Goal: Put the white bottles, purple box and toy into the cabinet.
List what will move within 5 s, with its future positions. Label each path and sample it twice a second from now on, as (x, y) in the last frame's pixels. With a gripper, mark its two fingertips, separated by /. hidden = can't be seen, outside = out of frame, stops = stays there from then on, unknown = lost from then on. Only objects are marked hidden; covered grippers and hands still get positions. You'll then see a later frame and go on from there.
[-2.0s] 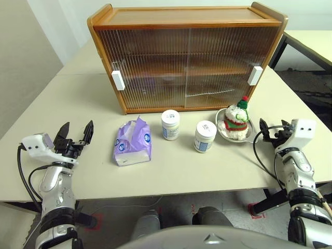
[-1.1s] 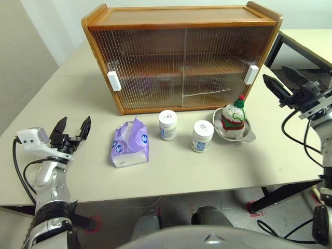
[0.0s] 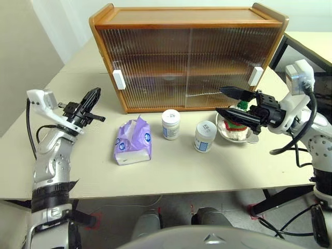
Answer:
ribbed glass sliding door: (149, 67) (147, 67) (146, 67) (144, 68) (145, 68) (151, 67) (168, 67) (180, 66) (189, 66) (202, 65) (204, 64)
purple tissue pack: (133, 142) (131, 143) (131, 143) (129, 144) (130, 144) (130, 144) (129, 144) (129, 144) (128, 145) (126, 145) (125, 146)
white bottle: (171, 125) (169, 125) (168, 125) (167, 125) (168, 125) (168, 125) (167, 125) (166, 125) (165, 125) (163, 125) (162, 125)
white bottle: (205, 136) (203, 136) (202, 136) (201, 135) (201, 135) (201, 135) (201, 135) (200, 135) (200, 134) (198, 134) (196, 134)
left gripper: (98, 88)/(100, 88) (107, 83)/(110, 83) (113, 82)/(116, 83) (111, 85)/(114, 86) (103, 81)/(106, 82) (113, 79)/(115, 81) (129, 75)/(131, 77) (142, 77)/(144, 79) (151, 77)/(153, 79) (165, 75)/(167, 77) (166, 72)/(168, 74)

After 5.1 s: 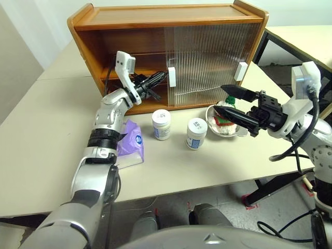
ribbed glass sliding door: (204, 64) (206, 64) (218, 65) (217, 65) (216, 65) (214, 65) (213, 65) (211, 65) (209, 65) (207, 65) (205, 65)
purple tissue pack: (125, 146) (126, 146) (133, 141) (132, 141) (132, 142) (133, 115) (134, 89) (132, 67) (133, 54) (135, 57) (136, 59)
white bottle: (161, 125) (163, 125) (171, 123) (170, 124) (169, 124) (168, 124) (167, 124) (166, 124) (165, 124) (164, 124) (162, 123)
white bottle: (196, 134) (197, 134) (205, 135) (204, 135) (203, 135) (202, 135) (201, 135) (200, 135) (199, 134) (198, 134) (196, 133)
left gripper: (165, 72)/(167, 74) (129, 85)/(136, 91) (105, 123)/(123, 133) (111, 136)/(127, 146) (118, 142)/(133, 152) (119, 117)/(130, 123) (121, 92)/(126, 95) (120, 69)/(123, 71) (122, 54)/(125, 56) (125, 54)/(131, 57) (125, 50)/(141, 56)
right gripper: (213, 107)/(220, 87) (210, 107)/(214, 87) (206, 108)/(209, 88) (205, 108)/(207, 88) (204, 108)/(206, 88) (204, 108)/(206, 87) (204, 107)/(206, 87) (202, 108)/(205, 87) stops

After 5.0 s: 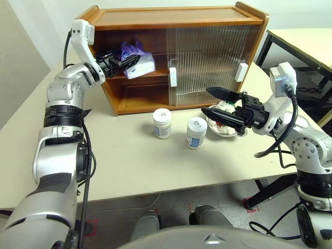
purple tissue pack: (136, 59) (137, 59) (138, 59) (137, 57) (134, 55) (132, 55) (131, 55) (130, 55) (129, 55) (128, 56) (126, 56)
left gripper: (125, 50)/(141, 56) (120, 46)/(138, 52) (129, 56)/(142, 61) (141, 69)/(144, 70) (130, 69)/(133, 70) (136, 65)/(139, 65) (137, 81)/(144, 88) (134, 106)/(147, 121) (141, 113)/(153, 128) (148, 119)/(158, 133) (152, 119)/(163, 133)

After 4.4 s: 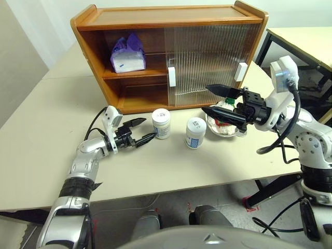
white bottle: (161, 123) (160, 124) (159, 125) (152, 117) (145, 107) (137, 98) (136, 94) (135, 93) (137, 93) (138, 93) (142, 92)
left gripper: (147, 119)/(157, 133) (151, 119)/(162, 133) (156, 119)/(167, 133) (149, 112)/(162, 124) (141, 104)/(154, 113) (133, 96)/(147, 102) (129, 93)/(145, 97) (128, 92)/(145, 95) (126, 90)/(147, 92) (121, 97)/(138, 98) (125, 96)/(128, 97)

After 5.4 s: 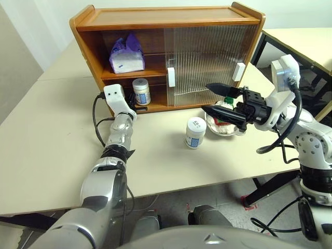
ribbed glass sliding door: (202, 65) (201, 64) (197, 64) (192, 64) (199, 64) (201, 64) (199, 64) (196, 63) (195, 63) (197, 64) (201, 64)
purple tissue pack: (127, 56) (126, 56) (121, 57) (114, 58) (122, 57) (125, 56) (122, 56) (120, 56) (118, 57) (121, 56) (125, 56)
white bottle: (142, 92) (146, 91) (152, 89) (152, 89) (159, 87) (160, 87) (158, 87) (156, 87) (155, 87) (157, 87) (161, 87)
white bottle: (196, 133) (195, 133) (192, 133) (188, 133) (193, 133) (194, 133) (193, 133) (188, 132) (175, 126) (154, 111) (138, 96)
left gripper: (131, 93)/(134, 93) (136, 93)/(139, 94) (143, 93)/(146, 94) (141, 95)/(151, 95) (147, 108)/(160, 117) (170, 120)/(179, 137) (184, 124)/(191, 143) (186, 123)/(193, 141) (172, 120)/(181, 135) (149, 109)/(161, 118) (132, 94)/(148, 99)

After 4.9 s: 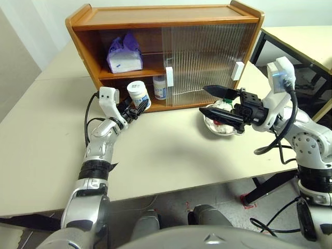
ribbed glass sliding door: (201, 64) (202, 64) (200, 64) (200, 64) (200, 64) (200, 64) (202, 64) (201, 64) (188, 65) (159, 67) (132, 70)
white bottle: (139, 96) (135, 94) (133, 93) (134, 92) (135, 92) (136, 92) (138, 92) (137, 92) (134, 93) (133, 93) (136, 93)
left gripper: (133, 94)/(148, 100) (129, 93)/(145, 96) (126, 92)/(142, 95) (128, 93)/(146, 95) (132, 94)/(152, 96) (135, 95)/(158, 96) (175, 84)/(185, 86) (181, 78)/(184, 79) (162, 76)/(165, 76) (133, 77)/(137, 77) (106, 79)/(109, 79)

